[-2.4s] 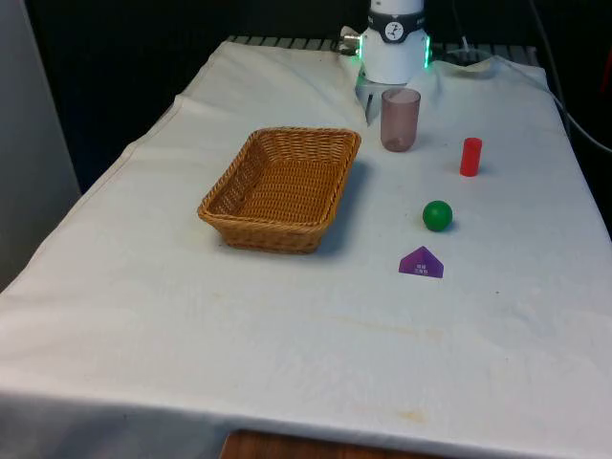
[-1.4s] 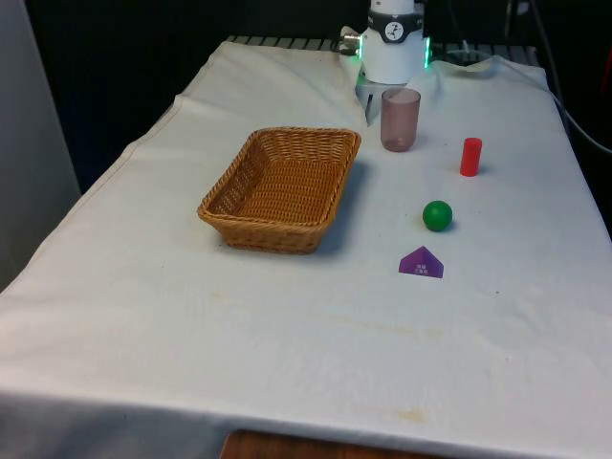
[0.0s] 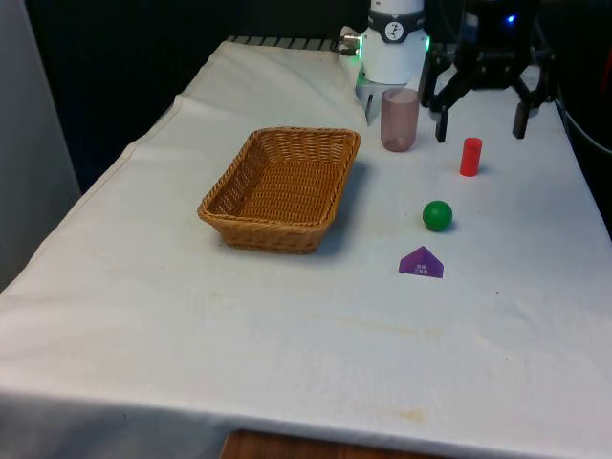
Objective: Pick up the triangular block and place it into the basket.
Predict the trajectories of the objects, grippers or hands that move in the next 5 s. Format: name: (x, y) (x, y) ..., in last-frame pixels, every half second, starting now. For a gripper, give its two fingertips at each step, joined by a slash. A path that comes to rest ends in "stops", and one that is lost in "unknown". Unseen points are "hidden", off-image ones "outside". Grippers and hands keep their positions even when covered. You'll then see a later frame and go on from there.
black two-finger gripper: (441, 141)/(518, 137) (432, 157)/(505, 150) (423, 173)/(492, 163) (409, 191)/(473, 178) (399, 210)/(459, 194) (392, 229)/(447, 210) (387, 244)/(438, 222) (390, 255)/(435, 229) (396, 261)/(434, 231) (403, 267)/(436, 234) (412, 273)/(439, 238)

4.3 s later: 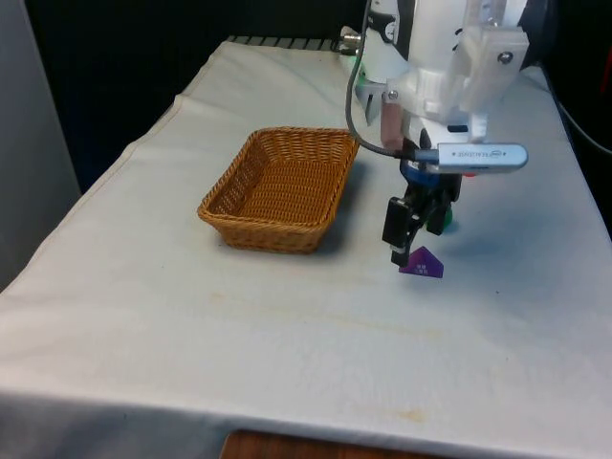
purple triangular block: (422, 263) (422, 263) (422, 263) (422, 263) (422, 263) (425, 253) (424, 232) (415, 205) (392, 179) (364, 164) (331, 157)
black two-finger gripper: (400, 265)/(434, 232) (409, 271)/(438, 237) (415, 274)/(438, 242) (417, 273)/(433, 248) (418, 273)/(428, 254) (422, 260)/(430, 244) (421, 238)/(429, 224) (413, 211)/(421, 198) (388, 185)/(397, 173) (358, 168)/(368, 157) (325, 161)/(335, 150)

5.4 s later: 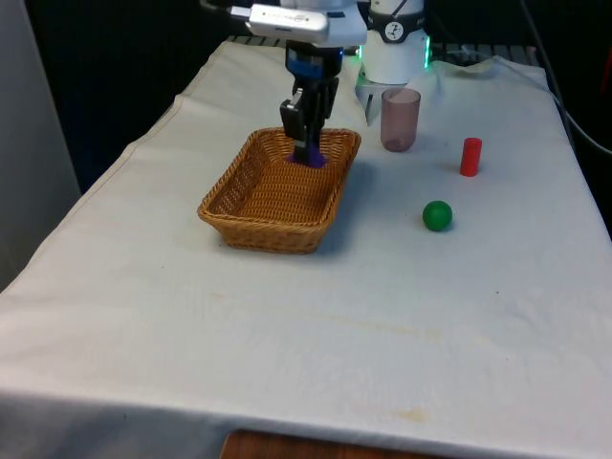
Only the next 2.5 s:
purple triangular block: (307, 156) (291, 170) (278, 184) (269, 198) stops
black two-finger gripper: (301, 161)/(312, 150) (285, 175)/(296, 164) (273, 184)/(288, 169) (268, 184)/(293, 162) (269, 170)/(298, 147) (278, 144)/(308, 124)

